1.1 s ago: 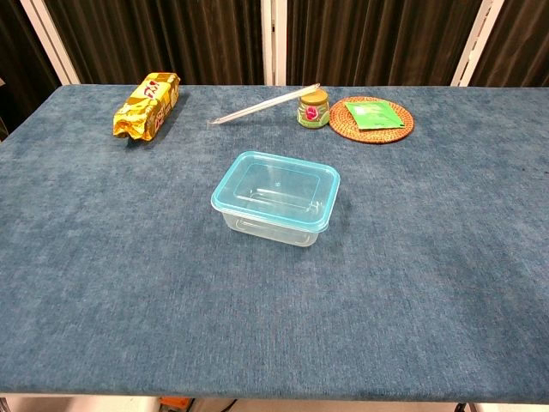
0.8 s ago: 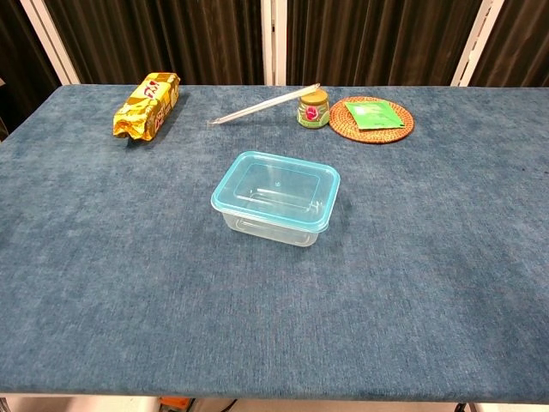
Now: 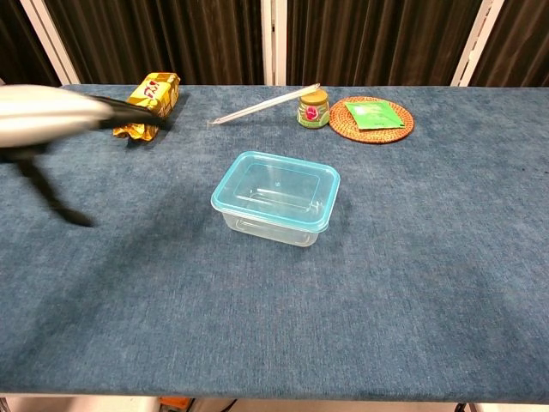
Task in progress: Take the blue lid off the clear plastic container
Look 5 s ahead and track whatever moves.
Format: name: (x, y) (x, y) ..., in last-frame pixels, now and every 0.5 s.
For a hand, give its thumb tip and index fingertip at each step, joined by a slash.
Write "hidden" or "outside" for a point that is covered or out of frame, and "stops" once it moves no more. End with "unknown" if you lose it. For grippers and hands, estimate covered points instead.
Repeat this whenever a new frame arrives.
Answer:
blue plastic lid: (276, 190) (276, 190) (276, 190) (280, 188) (289, 190) (292, 190) (291, 189) (289, 188) (290, 189) (288, 187) (285, 183)
clear plastic container: (275, 199) (275, 199) (275, 199) (279, 197) (288, 199) (291, 199) (290, 198) (288, 197) (289, 197) (287, 196) (285, 194)
left robot hand: (93, 224)/(169, 125) (195, 224)/(272, 149) (238, 223)/(307, 153) (251, 225)/(308, 154) (265, 227)/(313, 159) (271, 228)/(315, 158) (270, 227)/(314, 157) (268, 227)/(312, 156) (267, 227)/(313, 157) (266, 226)/(311, 156) (264, 224)/(308, 154)
right robot hand: outside outside outside (547, 189)/(514, 68) (429, 222)/(389, 107) (362, 224)/(327, 113) (347, 234)/(308, 130) (346, 236)/(301, 137) (342, 231)/(298, 131) (338, 226)/(294, 124) (335, 218)/(294, 112)

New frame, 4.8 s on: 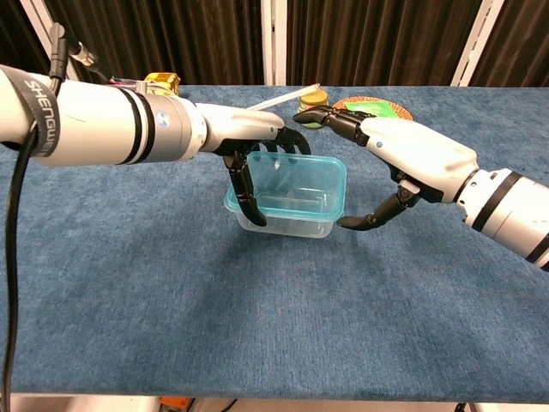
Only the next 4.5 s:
blue plastic lid: (286, 185) (284, 181) (281, 176) (287, 170) (293, 162) (312, 149) (389, 115) (413, 159) (428, 186) (427, 186)
left robot hand: (264, 225)/(309, 154) (263, 223)/(307, 152) (260, 222)/(304, 151) (265, 221)/(310, 145) (263, 219)/(311, 138) (241, 203)/(283, 123) (193, 162)/(225, 81) (94, 158)/(122, 66) (34, 156)/(60, 57) outside
right robot hand: (337, 222)/(293, 118) (333, 211)/(294, 103) (329, 201)/(303, 136) (329, 185)/(324, 165) (334, 180)/(333, 169) (356, 156)/(355, 146) (440, 124)/(437, 112) (473, 176)/(441, 109) (492, 207)/(444, 108) outside

